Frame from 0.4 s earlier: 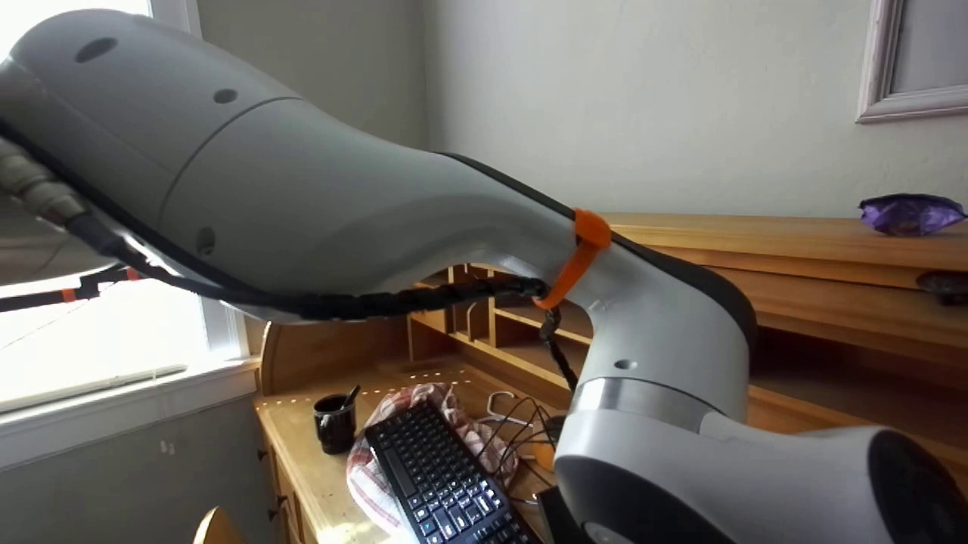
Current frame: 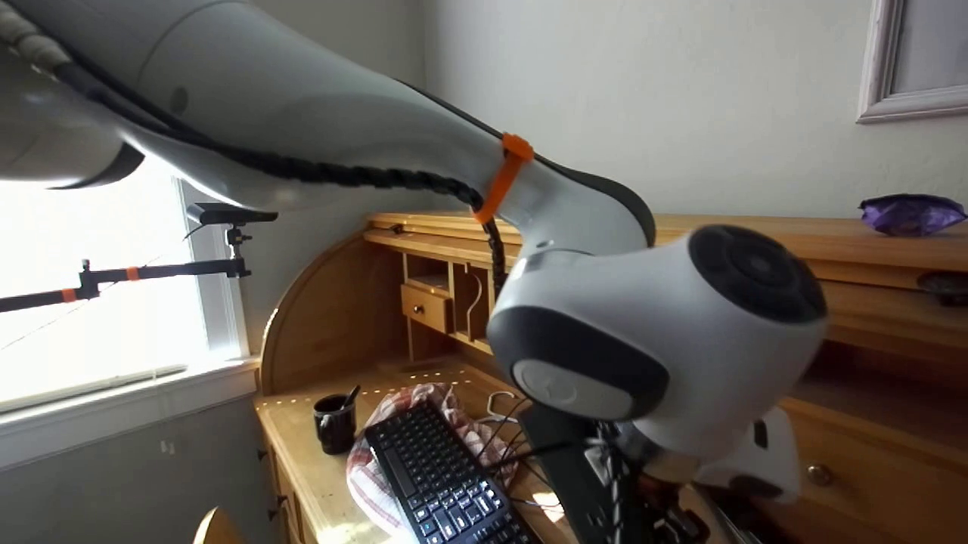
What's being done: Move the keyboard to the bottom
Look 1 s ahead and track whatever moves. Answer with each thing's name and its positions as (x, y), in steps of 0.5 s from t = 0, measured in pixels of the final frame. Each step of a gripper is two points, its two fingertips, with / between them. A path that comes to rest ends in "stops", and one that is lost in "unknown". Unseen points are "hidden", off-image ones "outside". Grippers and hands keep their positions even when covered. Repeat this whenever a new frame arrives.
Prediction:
gripper: outside/(594, 464) (637, 463)/(578, 412) (539, 416)/(487, 390)

